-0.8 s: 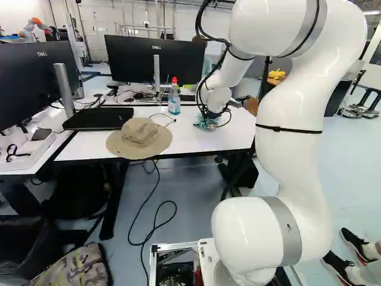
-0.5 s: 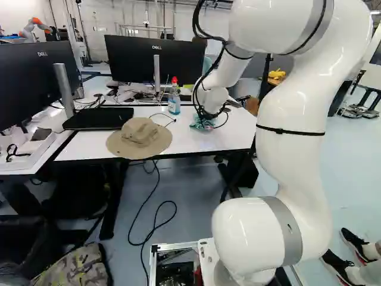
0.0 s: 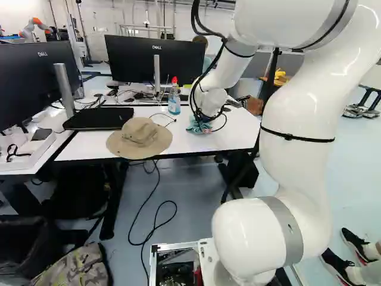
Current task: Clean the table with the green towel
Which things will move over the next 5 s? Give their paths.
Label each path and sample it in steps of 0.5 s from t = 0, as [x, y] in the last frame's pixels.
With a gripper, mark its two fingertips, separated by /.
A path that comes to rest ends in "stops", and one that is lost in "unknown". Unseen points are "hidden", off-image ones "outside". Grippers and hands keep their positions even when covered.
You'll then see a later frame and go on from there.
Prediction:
green towel: [199, 126] [199, 125] [196, 124] [195, 124] [195, 124] [195, 124] [195, 123] [196, 120] [198, 116] [196, 112] [195, 110]
robot's right gripper: [199, 125]/[200, 125] [199, 120]/[201, 121] [197, 116]/[198, 117] [193, 119]/[195, 119] [193, 119]/[195, 119] [194, 119]/[196, 120] [194, 119]/[196, 120] [196, 115]/[198, 115] [198, 112]/[200, 112] [197, 108]/[198, 109] [195, 105]/[197, 106]

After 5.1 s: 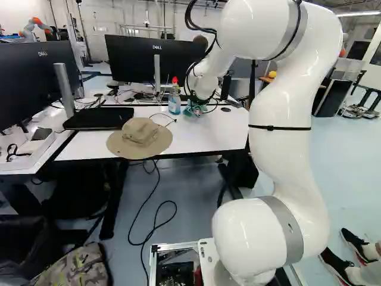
green towel: [195, 109] [192, 117] stops
robot's right gripper: [195, 105]/[197, 105] [191, 103]/[201, 107] [187, 103]/[206, 109] [188, 106]/[207, 113] [189, 109]/[209, 116] [190, 112]/[212, 120] [191, 113]/[213, 120] [193, 115]/[215, 121] [195, 119]/[219, 123] [196, 125]/[221, 127] [196, 129]/[221, 129]

